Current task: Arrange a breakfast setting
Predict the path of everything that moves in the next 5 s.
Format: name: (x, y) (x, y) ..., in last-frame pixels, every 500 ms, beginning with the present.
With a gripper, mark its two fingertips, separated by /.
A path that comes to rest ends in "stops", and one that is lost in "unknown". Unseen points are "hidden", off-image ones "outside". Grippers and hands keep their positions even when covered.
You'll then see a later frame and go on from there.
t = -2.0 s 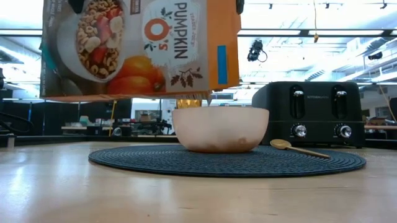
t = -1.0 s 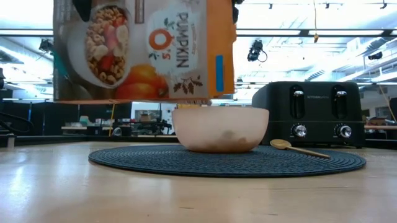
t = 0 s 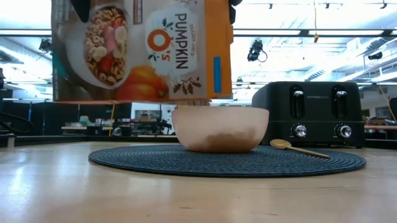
orange cereal box: (143, 41) (145, 41) (146, 41) (153, 24) (153, 11) (143, 19) (146, 13) (156, 15) (164, 20) (166, 29) (166, 39)
translucent pink bowl: (220, 129) (220, 129) (220, 129) (220, 129) (220, 129) (220, 129) (220, 129) (220, 129) (220, 129) (220, 129) (229, 128)
robot's left gripper: (103, 35)/(88, 23) (106, 37)/(91, 25) (104, 35)/(89, 23) (108, 22)/(94, 8) (111, 8)/outside (101, 25)/(88, 11) (108, 23)/(94, 7) (126, 30)/(114, 15) (127, 30)/(114, 11) (142, 20)/outside (159, 17)/outside
robot's right gripper: (188, 12)/(191, 23) (188, 8)/(191, 19) (205, 1)/(207, 14) outside outside outside outside outside outside outside outside

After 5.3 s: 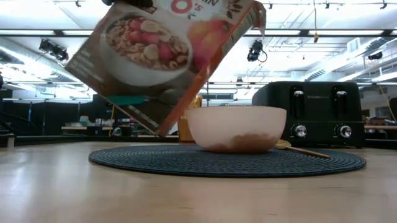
orange cereal box: (165, 45) (121, 42) (114, 64) (104, 86) (107, 87) (111, 86) (107, 88) (92, 88) stops
robot's left gripper: (154, 14)/(151, 3) (121, 8)/(121, 6) (114, 39)/(114, 39) (96, 73)/(96, 73) (103, 75)/(108, 76) (107, 55)/(122, 55) (103, 46)/(111, 47) (91, 40)/(92, 40) (88, 50)/(93, 50) (87, 30)/(102, 28) (90, 0)/outside

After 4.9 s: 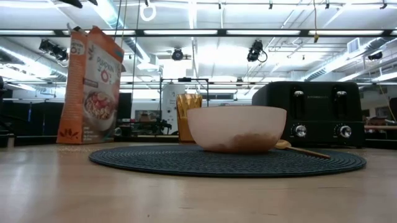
robot's left gripper: (85, 6)/(99, 4) outside outside outside outside outside outside outside outside outside (72, 79)/(70, 79)

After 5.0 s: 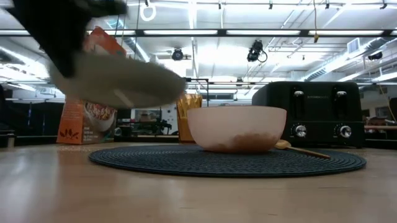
pale green plate: (117, 81) (121, 134) (115, 138) (110, 142) (109, 142) (109, 142) (106, 142) (100, 142) (97, 142) (100, 143) (105, 143)
round dark blue placemat: (227, 160) (227, 160) (227, 160) (227, 160) (227, 160) (227, 160) (225, 161) (221, 163) stops
robot's left gripper: (72, 79)/(70, 79) (78, 135)/(76, 136) (67, 134)/(44, 140) (56, 26)/(26, 6) outside (66, 5)/outside (32, 83)/(18, 72) outside (29, 147)/(21, 153) (15, 123)/outside (20, 106)/outside
robot's right gripper: outside outside (243, 31)/(240, 46) (233, 100)/(231, 104) (232, 94)/(230, 94) (243, 135)/(240, 132) (242, 124)/(242, 124) (251, 121)/(250, 120) (255, 117)/(248, 116) (227, 87)/(224, 87) (258, 18)/(261, 18)

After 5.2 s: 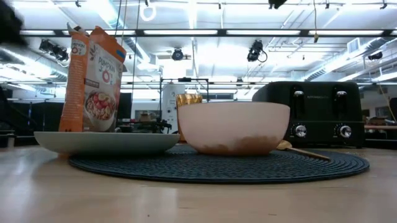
bagel half: hidden hidden hidden hidden (283, 77) (257, 43) hidden hidden hidden hidden (109, 14)
robot's left gripper: (33, 46)/(2, 21) outside outside (114, 2)/outside (122, 8)/outside (130, 30)/(133, 15) outside outside outside outside (107, 18)/(104, 16)
robot's right gripper: (269, 7)/(275, 9) (283, 58)/(298, 57) (283, 85)/(297, 84) (277, 96)/(290, 96) (282, 86)/(288, 87) (259, 38)/(262, 40) outside outside outside outside outside

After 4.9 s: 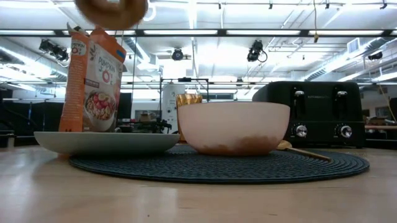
pale green plate: (107, 143) (107, 143) (107, 143) (97, 141) (98, 143) (99, 143) (99, 143) (101, 143) (110, 144) stops
bagel half: (112, 4) (98, 54) (85, 105) (64, 120) (78, 132) (84, 134) (87, 134) (89, 134) (97, 134) stops
robot's left gripper: outside (103, 101)/(99, 103) (88, 115)/(81, 120) (58, 126)/(33, 134) (70, 125)/(40, 134) (102, 90)/(82, 95) (69, 93)/(60, 96) (47, 134)/(41, 138) (57, 122)/(50, 123) (67, 91)/(61, 85) (70, 87)/(62, 79)
robot's right gripper: outside outside outside outside outside outside outside/(396, 40) outside outside stops

